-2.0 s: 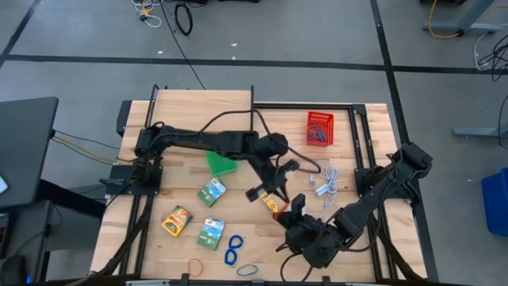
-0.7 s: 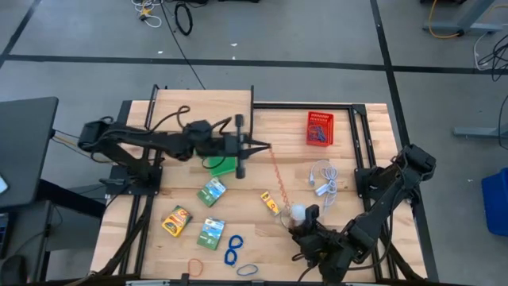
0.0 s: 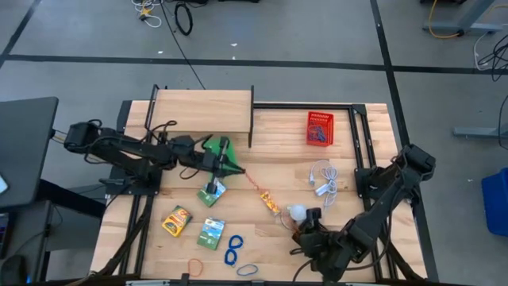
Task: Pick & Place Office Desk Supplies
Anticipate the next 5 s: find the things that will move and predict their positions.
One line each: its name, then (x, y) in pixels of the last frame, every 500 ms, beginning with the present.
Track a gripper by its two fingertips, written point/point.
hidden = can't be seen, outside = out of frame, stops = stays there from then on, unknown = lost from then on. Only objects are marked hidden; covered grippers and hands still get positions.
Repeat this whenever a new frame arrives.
orange coiled hair tie: (270, 202) (297, 235) hidden hidden hidden hidden hidden hidden hidden hidden hidden
robot's left gripper: (246, 169)/(246, 170) (248, 172)/(243, 186) (249, 170)/(244, 186) (248, 174)/(243, 190) (239, 195)/(232, 209) (233, 217)/(226, 229) (238, 224)/(233, 236) (240, 228)/(236, 240) (242, 224)/(240, 232) (244, 218)/(244, 218) (250, 202)/(250, 203)
robot's right gripper: (295, 237)/(295, 236) (292, 234)/(292, 233) (315, 247)/(315, 246) (318, 252)/(319, 243) (310, 256)/(310, 245) (290, 252)/(288, 241) (275, 232)/(274, 221) stops

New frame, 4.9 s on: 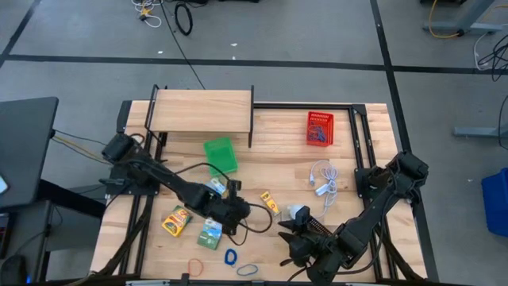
thick blue hair tie: hidden (259, 200) (263, 193) (268, 192) (271, 191) (271, 191) (271, 193) (271, 194) (272, 193) (271, 196) (269, 201)
robot's left gripper: (249, 205)/(248, 206) (261, 194)/(261, 195) (265, 184)/(265, 185) (269, 186)/(269, 187) (274, 185)/(274, 186) (275, 188)/(275, 188) (275, 187)/(275, 188) (275, 188)/(275, 188) (275, 188)/(275, 189) (274, 191)/(275, 191) (267, 191)/(267, 202)
robot's right gripper: (279, 233)/(278, 223) (270, 213)/(273, 203) (267, 205)/(273, 195) (265, 199)/(271, 189) (263, 199)/(269, 189) (265, 195)/(266, 194) (265, 202)/(265, 202) (260, 205)/(262, 200) (257, 201)/(261, 191) (260, 201)/(261, 200) (261, 204)/(261, 204)

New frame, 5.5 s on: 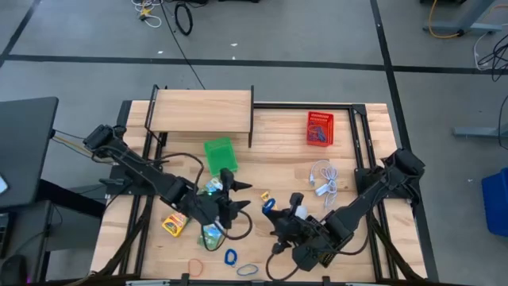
thick blue hair tie: (268, 206) hidden hidden hidden hidden (306, 245) (306, 245) (306, 245) hidden hidden hidden
thick blue hair tie: (230, 257) (230, 257) (230, 257) (230, 257) (230, 257) (230, 257) hidden hidden (256, 228) (270, 220) (274, 219)
robot's left gripper: (251, 186)/(250, 202) (245, 188)/(244, 203) (241, 204)/(236, 219) (231, 230)/(224, 245) (233, 242)/(224, 257) (237, 240)/(231, 254) (239, 240)/(236, 249) (243, 233)/(243, 234) (252, 223)/(252, 223) (267, 215)/(267, 215) (270, 216)/(270, 216)
robot's right gripper: (263, 210)/(263, 210) (290, 240)/(290, 239) (318, 249)/(318, 248) (319, 249)/(319, 246) (322, 254)/(324, 242) (324, 250)/(326, 240) (324, 249)/(326, 239) (321, 247)/(323, 237) (298, 250)/(299, 239) (280, 231)/(284, 220) (272, 221)/(276, 211)

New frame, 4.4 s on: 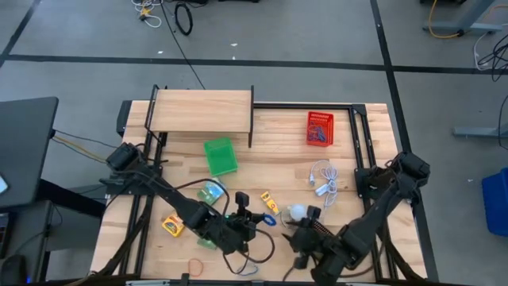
thick blue hair tie: (269, 220) (274, 218) (274, 221) (276, 228) hidden hidden hidden hidden hidden hidden hidden
robot's left gripper: (265, 216)/(265, 216) (270, 215)/(270, 215) (271, 221)/(271, 222) (264, 219)/(262, 233) (252, 207)/(250, 223) (240, 207)/(237, 223) (242, 216)/(238, 233) (248, 235)/(242, 253) (248, 250)/(242, 266) (251, 251)/(247, 268) (256, 259)/(252, 274)
robot's right gripper: (282, 235)/(285, 224) (274, 221)/(278, 211) (271, 220)/(271, 219) (274, 228)/(274, 227) (308, 245)/(308, 244) (320, 247)/(320, 246) (316, 247)/(318, 240) (316, 243)/(320, 233) (305, 247)/(308, 236) (304, 242)/(307, 231) (308, 239)/(310, 228)

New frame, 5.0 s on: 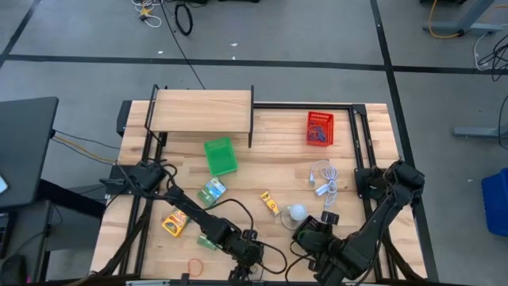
thin light blue elastic band: (247, 270) hidden (247, 267) (247, 267) (247, 267) (247, 267) (247, 267) (245, 268) (245, 268) (245, 267) (243, 261)
robot's left gripper: (257, 259)/(253, 274) (256, 254)/(256, 257) (252, 237)/(252, 237) (251, 249)/(249, 261) (248, 253)/(245, 269) (249, 251)/(249, 255) (247, 249)/(247, 249) (246, 260)/(245, 266) (247, 257)/(244, 270) (246, 259)/(246, 261) (239, 242)/(239, 242)
robot's right gripper: (308, 239)/(311, 228) (319, 235)/(321, 224) (323, 232)/(325, 222) stops

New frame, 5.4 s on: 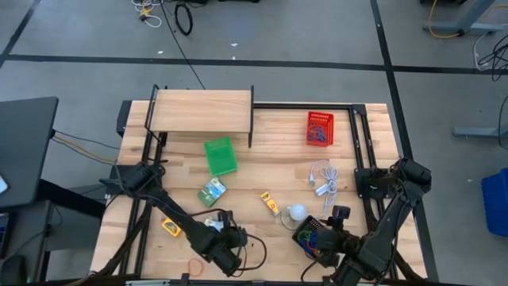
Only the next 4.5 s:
thin light blue elastic band: (240, 250) (250, 230) (255, 221) (259, 219) (260, 220) (259, 222) (259, 222) (259, 221) (264, 221) (268, 228)
robot's left gripper: (240, 233)/(240, 233) (248, 222)/(248, 222) (256, 215)/(256, 215) (259, 216)/(259, 216) (259, 218)/(259, 218) (259, 217)/(259, 217) (259, 219)/(259, 219) (259, 219)/(259, 219) (263, 229)/(263, 232) (237, 223)/(236, 229)
robot's right gripper: (318, 230)/(320, 219) (290, 246)/(291, 234) (266, 238)/(267, 226) (258, 228)/(260, 216) (260, 223)/(261, 221) (267, 240)/(267, 227) (266, 228)/(268, 214) (261, 219)/(262, 210) (266, 214)/(266, 214) (268, 217)/(268, 217)

